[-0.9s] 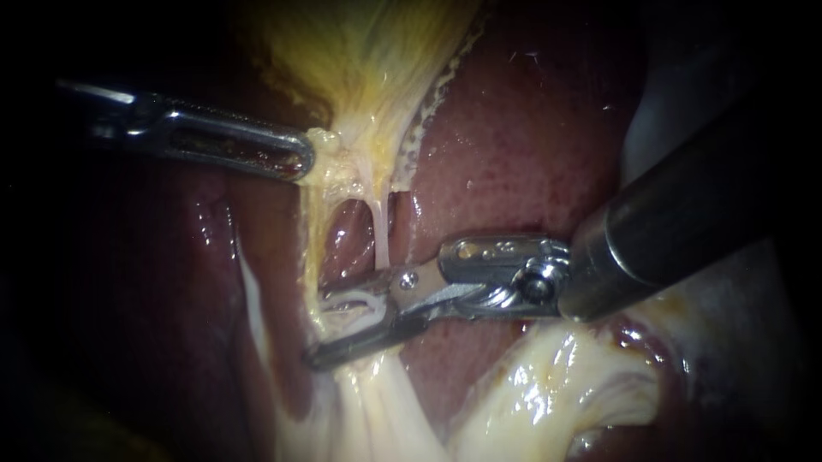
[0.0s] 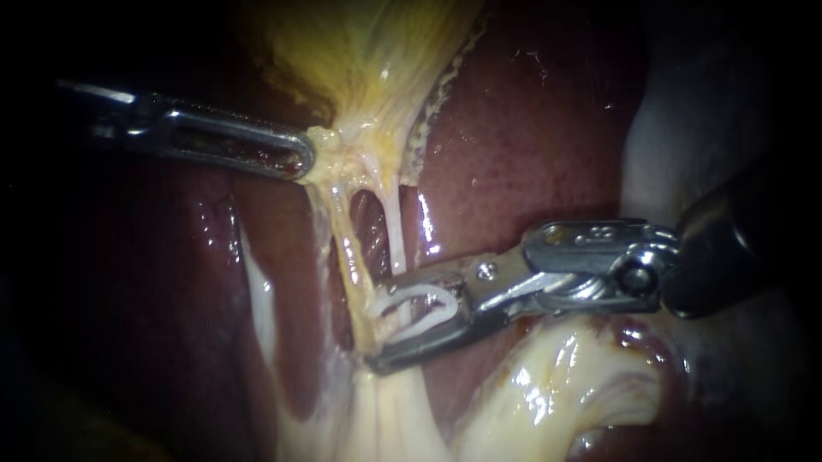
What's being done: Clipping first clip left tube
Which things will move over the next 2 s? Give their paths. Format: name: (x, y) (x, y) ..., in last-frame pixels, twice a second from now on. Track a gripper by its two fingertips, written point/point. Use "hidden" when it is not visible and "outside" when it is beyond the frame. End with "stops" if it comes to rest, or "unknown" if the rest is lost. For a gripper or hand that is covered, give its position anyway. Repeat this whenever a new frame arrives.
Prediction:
white surgical clip: (414, 314) (406, 302) (399, 289) (374, 295) (353, 338)
right gripper: (371, 296)/(370, 366) (364, 285)/(364, 351) (357, 274)/(358, 336) (334, 281)/(331, 339) (311, 319)/(316, 386)

